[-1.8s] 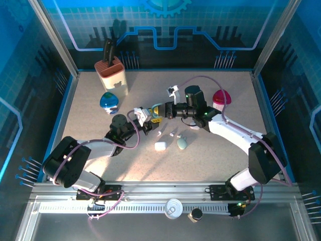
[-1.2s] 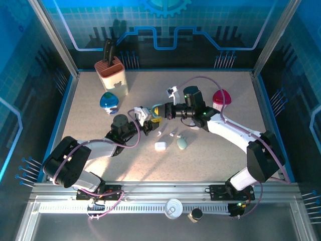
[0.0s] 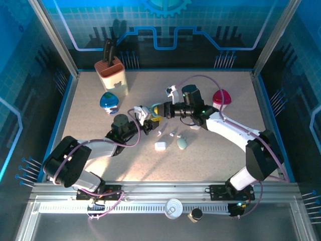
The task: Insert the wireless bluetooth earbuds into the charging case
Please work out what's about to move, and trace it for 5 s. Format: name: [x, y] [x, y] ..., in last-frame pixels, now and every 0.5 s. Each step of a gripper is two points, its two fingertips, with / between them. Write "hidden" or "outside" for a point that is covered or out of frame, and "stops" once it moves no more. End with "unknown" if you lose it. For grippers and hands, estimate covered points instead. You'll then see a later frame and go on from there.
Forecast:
light blue charging case: [155, 109] [155, 108] [156, 108] [156, 108] [156, 108] [157, 111] [157, 109] [158, 109] [163, 112] [174, 118] [174, 119]
robot's left gripper: [157, 112]/[161, 116] [158, 108]/[162, 113] [158, 109]/[162, 114] [158, 110]/[162, 114] [158, 109]/[162, 114] [157, 111]/[161, 117] [158, 108]/[161, 113] [161, 108]/[164, 113] [158, 106]/[166, 119] [155, 113]/[164, 128] [155, 119]/[163, 134]
robot's right gripper: [155, 110]/[157, 110] [157, 107]/[158, 107] [155, 109]/[156, 109] [155, 110]/[158, 110] [156, 106]/[162, 104] [156, 103]/[160, 102] [165, 107]/[173, 106] [159, 108]/[162, 110] [166, 108]/[168, 109] [174, 115]/[177, 116] [172, 114]/[180, 116]

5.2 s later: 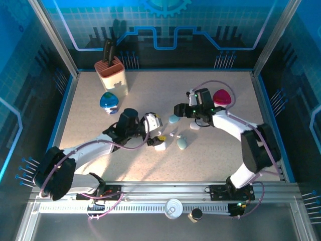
white charging case: [160, 146] [160, 146] [160, 146] hidden hidden [167, 130] [167, 130] [170, 126] [176, 119] [174, 120] [172, 123]
robot's left gripper: [160, 120]/[165, 137] [161, 133]/[162, 148] [160, 138]/[161, 150] [160, 140]/[161, 147] [165, 128]/[166, 136] [167, 124]/[169, 132] [168, 124]/[169, 133] [168, 123]/[170, 136] [162, 111]/[168, 127] [171, 122]/[170, 135] [173, 123]/[172, 131]
robot's right gripper: [175, 110]/[185, 111] [180, 113]/[190, 113] [180, 113]/[190, 113] [184, 114]/[193, 114] [178, 121]/[185, 120] [170, 133]/[176, 132] [168, 128]/[173, 128] [169, 127]/[171, 127] [180, 117]/[181, 115] [179, 119]/[180, 117] [175, 123]/[176, 121]

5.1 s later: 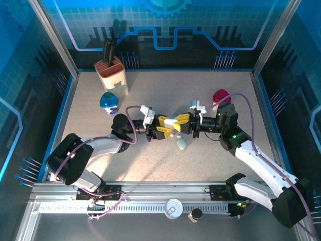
white charging case: [171, 124] [172, 124] [167, 122] [155, 117] [150, 116] [150, 117] stops
robot's left gripper: [174, 124]/[173, 130] [173, 125]/[173, 126] [171, 126]/[171, 128] [156, 119]/[156, 122] [151, 119]/[152, 121] stops
robot's right gripper: [175, 123]/[175, 121] [175, 119]/[178, 112] [183, 105]/[191, 100] [175, 124]/[184, 122] [162, 132]/[169, 131] [162, 131]/[170, 128] [165, 135]/[172, 133] [169, 137]/[175, 135] [171, 137]/[175, 135] [173, 135]/[175, 134] [174, 131]/[176, 130]

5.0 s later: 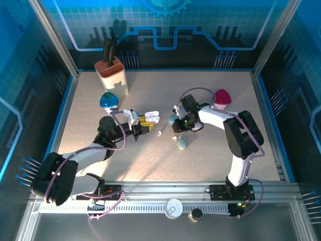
white earbud: [175, 138] [175, 138] [175, 138] hidden hidden hidden hidden hidden hidden [169, 117] hidden
robot's right gripper: [174, 131]/[176, 130] [173, 134]/[178, 133] [174, 134]/[177, 133] [173, 137]/[177, 134] [172, 139]/[176, 135] [173, 140]/[177, 136] [175, 140]/[178, 137] [176, 138]/[178, 137] [176, 121]/[177, 119] [169, 115]/[170, 113] [164, 119]/[165, 117]

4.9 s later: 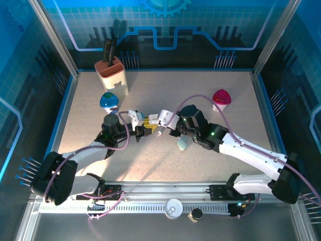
white charging case: [155, 120] [155, 122] [155, 124] [154, 123] [153, 123] [151, 122] [149, 120] [148, 120] stops
robot's left gripper: [156, 123]/[157, 125] [156, 125]/[157, 128] [156, 127]/[156, 129] [156, 129]/[156, 131] [156, 127]/[156, 129] [152, 124]/[153, 126] [150, 122]/[151, 125] [150, 122]/[151, 124] [147, 122]/[148, 124] stops
robot's right gripper: [164, 119]/[165, 117] [164, 119]/[165, 116] [162, 123]/[163, 120] [161, 128]/[161, 121] [166, 124]/[172, 112] [167, 124]/[176, 120] [160, 128]/[167, 127] [157, 131]/[164, 129] [156, 133]/[164, 128] [165, 135]/[172, 131] [159, 131]/[166, 126]

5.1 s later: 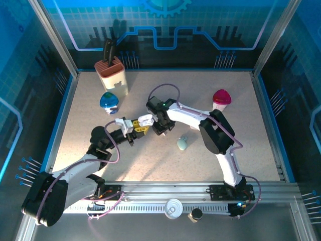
white earbud: hidden hidden hidden hidden [151, 114] [146, 117] [142, 118] [142, 118] [141, 117] hidden hidden
robot's right gripper: [160, 132]/[166, 127] [161, 133]/[164, 131] [164, 130]/[166, 129] [172, 105]/[173, 104] [154, 112]/[154, 111] [144, 118]/[145, 117] [143, 118]/[143, 117] [143, 117]/[145, 115] [144, 114]/[145, 113] [142, 114]/[142, 113] [141, 114]/[142, 113]

